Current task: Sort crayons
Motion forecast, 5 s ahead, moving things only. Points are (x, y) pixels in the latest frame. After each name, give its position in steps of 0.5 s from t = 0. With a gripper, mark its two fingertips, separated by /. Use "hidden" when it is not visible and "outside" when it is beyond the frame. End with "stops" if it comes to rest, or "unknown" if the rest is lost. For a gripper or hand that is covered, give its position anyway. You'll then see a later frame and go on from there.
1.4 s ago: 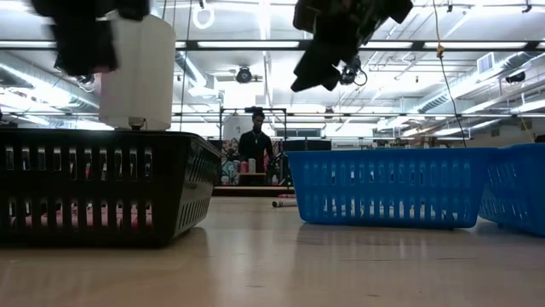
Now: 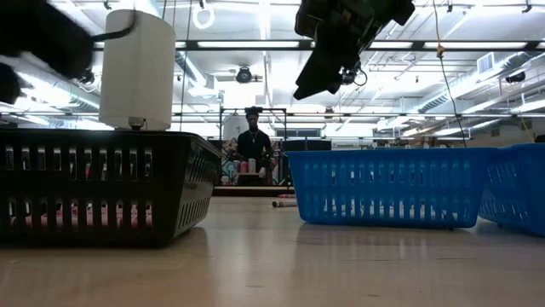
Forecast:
white marker: (289, 204) (289, 204) (289, 204) hidden hidden hidden (330, 86) (350, 24) (347, 6) (346, 6) (351, 17)
robot's left gripper: outside (145, 132)/(157, 111) (240, 174)/(254, 167) (286, 191)/(299, 189) (286, 204)/(287, 204) (293, 160)/(294, 160) (333, 88)/(333, 87) (349, 25)/(350, 24) (347, 7)/(347, 6) (346, 6)/(346, 5) (343, 26)/(349, 18)
robot's right gripper: (299, 84)/(297, 97) (338, 107)/(336, 115) (366, 115)/(363, 122) (397, 84)/(394, 91) (397, 72)/(396, 79) (391, 70)/(392, 77) (345, 23)/(344, 39) outside/(341, 11) outside/(340, 6) outside/(341, 1) (344, 9)/(344, 12)

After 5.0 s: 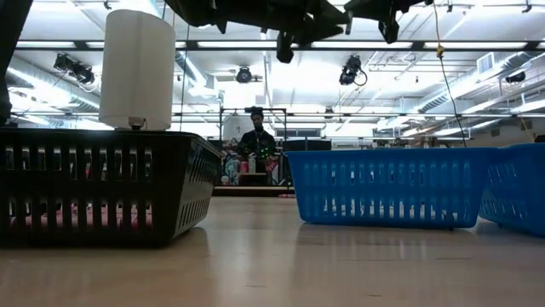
white marker: (351, 17) (402, 38) (453, 60) (504, 81) hidden hidden hidden hidden hidden hidden hidden
robot's left gripper: (343, 26)/(349, 18) (334, 80)/(346, 65) (324, 17)/outside outside outside (280, 16)/outside (274, 30)/(277, 14) (256, 19)/(260, 6) (260, 15)/(266, 0) (199, 25)/(202, 11) (149, 40)/(149, 29)
robot's right gripper: (344, 9)/(344, 12) (360, 36)/(361, 40) (387, 46)/(388, 51) (482, 85)/(481, 91) outside (463, 110)/(464, 120) (385, 162)/(388, 165) (376, 171)/(377, 176) (348, 173)/(344, 174) (343, 204)/(336, 205) (353, 215)/(352, 214)

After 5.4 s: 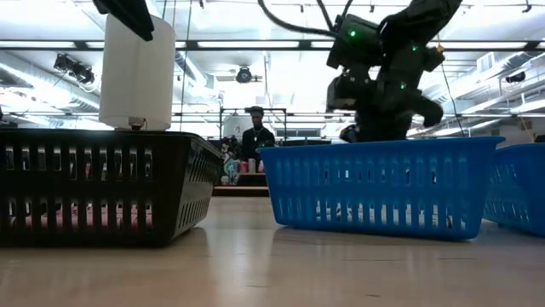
white marker: hidden (359, 107) (404, 139) hidden hidden hidden hidden hidden hidden hidden hidden
robot's left gripper: (150, 41)/(151, 32) (168, 31)/(169, 24) (170, 30)/(172, 21) (172, 29)/(173, 20) (173, 28)/(174, 19) (178, 32)/(181, 25) stops
robot's right gripper: (359, 183)/(358, 184) (368, 106)/(367, 111) (389, 142)/(389, 147) (378, 133)/(379, 147) (398, 165)/(399, 169) (431, 188)/(433, 187) (435, 194)/(436, 194) (431, 200)/(431, 199) (430, 208)/(430, 208) (423, 198)/(424, 198) (407, 161)/(407, 162)

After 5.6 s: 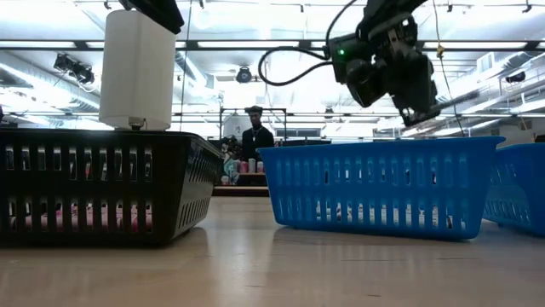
pink marker: hidden hidden hidden hidden hidden hidden hidden hidden hidden (308, 65) (272, 26)
robot's left gripper: (179, 33)/(182, 26) (179, 30)/(181, 24) (176, 24)/(176, 16) (176, 24)/(176, 16) (176, 24)/(178, 16) (177, 27)/(180, 18) (177, 27)/(180, 19) (177, 27)/(180, 19) (225, 35)/(231, 16) (253, 47)/(263, 27) (268, 46)/(279, 24)
robot's right gripper: (425, 112)/(426, 115) (464, 94)/(463, 98) outside/(543, 136) (507, 130)/(501, 142) (469, 180)/(464, 181) (440, 194)/(431, 193) (455, 211)/(446, 209) (443, 205)/(442, 205) (369, 141)/(369, 141) (287, 39)/(287, 39) (265, 8)/(265, 8)

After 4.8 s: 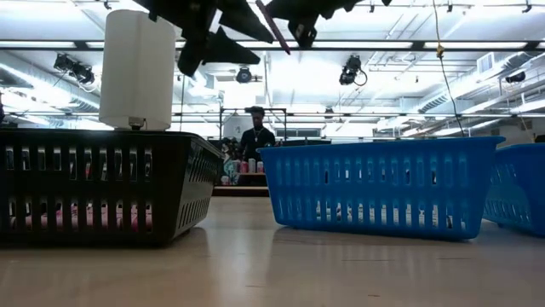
pink marker: (273, 27) (271, 23) (271, 23) (260, 21) (188, 20) (78, 32) (14, 20) hidden hidden hidden hidden
robot's left gripper: (260, 59)/(272, 39) (272, 38)/(282, 18) (276, 31)/(278, 25) (277, 27)/(278, 24) (203, 50)/(203, 47) (79, 56)/(80, 51) outside outside outside outside outside
robot's right gripper: (268, 10)/(267, 11) (263, 3)/(263, 4) outside/(263, 0) outside/(280, 3) (345, 75)/(344, 80) (361, 124)/(361, 127) (354, 137)/(355, 139) (337, 127)/(338, 130) (306, 98)/(308, 103) (298, 115)/(300, 119) (304, 129)/(305, 133)

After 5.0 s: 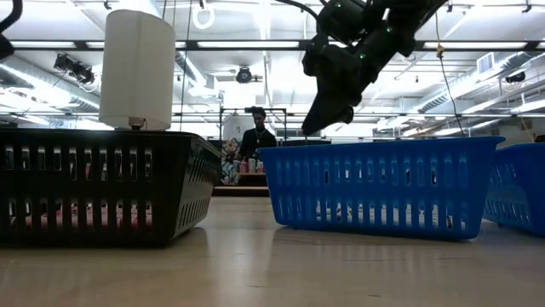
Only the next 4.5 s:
robot's left gripper: outside outside outside (44, 86)/(52, 65) (68, 94)/(73, 76) (71, 94)/(77, 77) (72, 94)/(77, 76) (104, 83)/(113, 65) (112, 84)/(121, 68) (169, 76)/(179, 61)
robot's right gripper: (304, 129)/(305, 133) (316, 134)/(317, 138) (317, 137)/(318, 141) (295, 157)/(297, 159) (291, 180)/(295, 180) (302, 196)/(306, 195) (307, 199)/(307, 199) (303, 185)/(303, 185) (294, 159)/(294, 159) (277, 112)/(277, 112)

